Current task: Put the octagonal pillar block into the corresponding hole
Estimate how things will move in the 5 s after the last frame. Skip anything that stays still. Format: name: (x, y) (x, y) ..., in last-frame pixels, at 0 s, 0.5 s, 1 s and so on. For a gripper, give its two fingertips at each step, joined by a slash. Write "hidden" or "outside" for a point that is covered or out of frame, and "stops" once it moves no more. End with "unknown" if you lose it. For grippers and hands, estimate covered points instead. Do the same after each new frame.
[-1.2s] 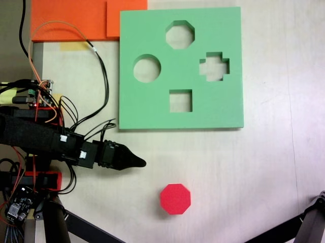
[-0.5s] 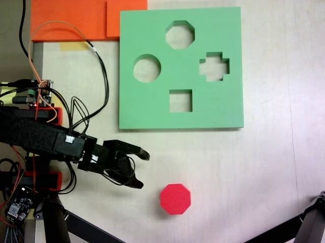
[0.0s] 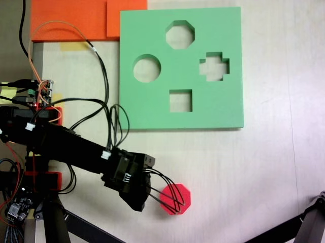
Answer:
red octagonal pillar block: (175, 199) (175, 199) (175, 199) (173, 196) (169, 191) (171, 168) (178, 103) (179, 45) (178, 32) stops
black robot gripper: (151, 169)/(140, 208) (166, 180)/(156, 217) (176, 182)/(168, 217) (177, 180)/(170, 212) (174, 177)/(168, 207) (174, 154)/(169, 183) (175, 88)/(173, 119) (174, 31)/(171, 62) (173, 18)/(172, 50) (176, 17)/(176, 48) (178, 14)/(178, 47)

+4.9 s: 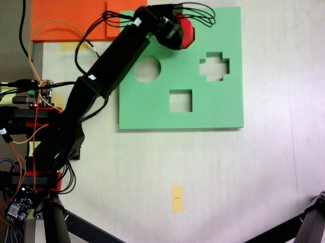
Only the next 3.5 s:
black robot gripper: (179, 15)/(179, 47) (175, 10)/(177, 49) (170, 54)/(179, 89) (180, 134)/(186, 158) (159, 158)/(160, 164) (147, 151)/(147, 152) stops

